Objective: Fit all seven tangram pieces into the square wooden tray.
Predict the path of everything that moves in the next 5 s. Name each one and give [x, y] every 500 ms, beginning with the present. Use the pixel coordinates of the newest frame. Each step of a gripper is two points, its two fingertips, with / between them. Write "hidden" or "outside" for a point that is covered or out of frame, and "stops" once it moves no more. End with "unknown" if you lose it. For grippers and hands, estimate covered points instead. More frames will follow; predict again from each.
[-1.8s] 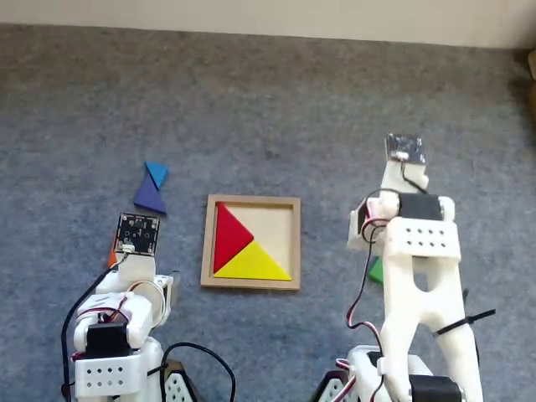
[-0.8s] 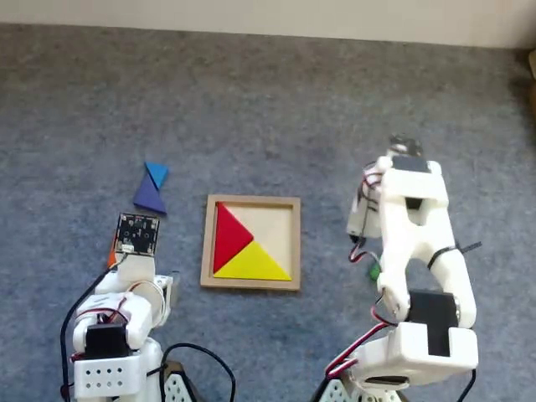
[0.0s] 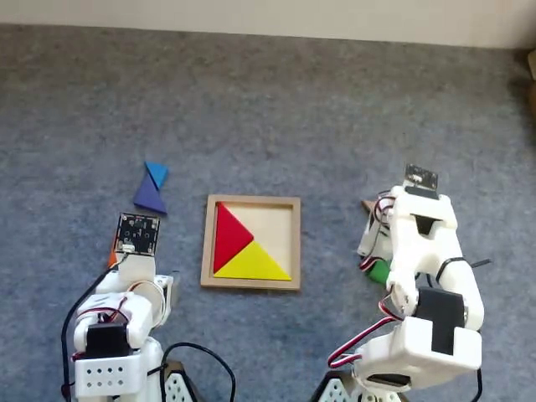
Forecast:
green square piece: [382, 271] [380, 265] [325, 244] [283, 240] [274, 237] stops
right gripper: [368, 265]/[399, 274] [366, 260]/[394, 266] [312, 243]/[339, 241] [269, 246]/[296, 234] [263, 244]/[286, 229] [261, 244]/[287, 228] [346, 200]/[375, 197] [362, 203]/[393, 198] [365, 214]/[395, 207] [365, 222]/[395, 215] [365, 223]/[392, 217]

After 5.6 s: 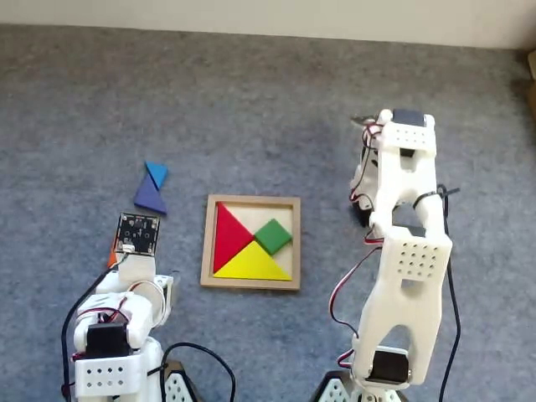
small tan triangle: hidden hidden hidden hidden hidden [335, 222] [299, 246] [290, 252] [288, 253] stops
right gripper: [365, 225]/[386, 219] [355, 219]/[383, 214] [342, 212]/[369, 209] [346, 209]/[370, 206] [343, 210]/[364, 207] [323, 224]/[346, 218] [288, 246]/[309, 243] [279, 251]/[300, 250] [277, 252]/[297, 252] [276, 245]/[295, 245] [278, 240]/[293, 239]

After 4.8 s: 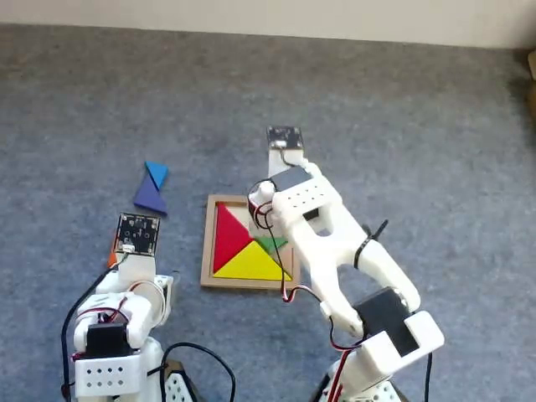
left gripper: [137, 291]/[155, 293] [137, 291]/[155, 293] [137, 291]/[155, 293] [137, 291]/[155, 293] [137, 291]/[155, 293] [137, 291]/[155, 293] [137, 291]/[155, 293] [140, 291]/[161, 293] [143, 290]/[167, 293] [140, 287]/[167, 291] [113, 275]/[141, 282]
right gripper: [277, 234]/[294, 234] [279, 248]/[291, 247] [291, 249]/[303, 246] [312, 250]/[324, 249] [327, 262]/[339, 260] [260, 224]/[272, 221] [260, 224]/[271, 219] [301, 250]/[312, 248] [342, 277]/[353, 276] [374, 299]/[386, 300] [373, 304]/[385, 305]

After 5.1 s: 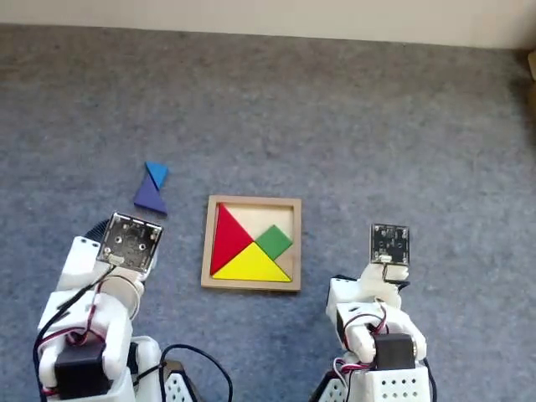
small light blue triangle: [157, 173] [157, 173] [157, 173] hidden hidden [156, 173] [154, 176] [172, 179] [198, 188] [227, 197] [250, 204]
left gripper: [107, 273]/[136, 280] [119, 224]/[170, 236] [127, 190]/[177, 194] [135, 180]/[180, 182] [139, 173]/[179, 175] [142, 169]/[173, 171] [146, 170]/[163, 173] [162, 173]/[181, 178] [190, 180]/[206, 188] [220, 187]/[234, 199] [244, 194]/[257, 210]

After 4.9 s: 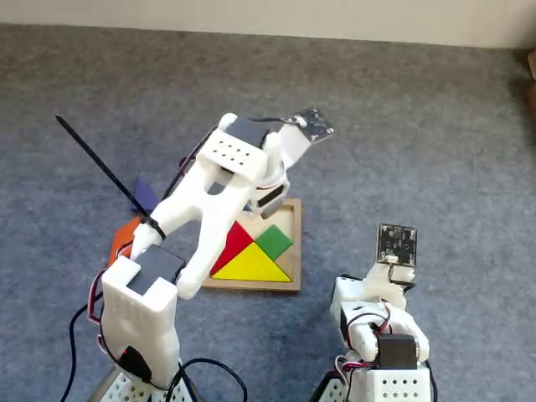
small light blue triangle: [250, 204] hidden hidden hidden hidden [259, 221] [258, 226] [255, 234] hidden hidden [255, 234]
left gripper: [244, 193]/[256, 209] [247, 194]/[261, 216] [248, 194]/[264, 221] [247, 195]/[261, 217] [246, 195]/[259, 212] [246, 199]/[257, 212] [251, 216]/[260, 229] [251, 224]/[258, 234] [250, 230]/[255, 241] [193, 213]/[214, 229] [136, 195]/[173, 217]

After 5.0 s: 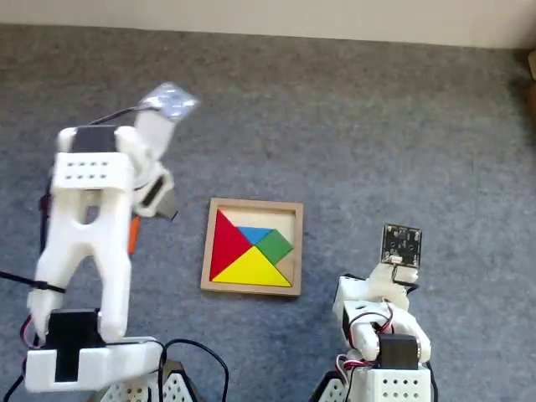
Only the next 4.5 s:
orange parallelogram: [124, 242] [124, 242] [125, 242] [128, 235] [152, 220] [196, 212] [222, 205] [239, 207] [245, 214] [247, 218]
left gripper: [136, 195]/[173, 217] [109, 230]/[151, 245] [113, 236]/[146, 251] [116, 227]/[139, 239] [140, 213]/[161, 227] [187, 204]/[202, 222] [215, 196]/[225, 216] [235, 199]/[242, 219] [241, 200]/[247, 221] [241, 198]/[249, 219]

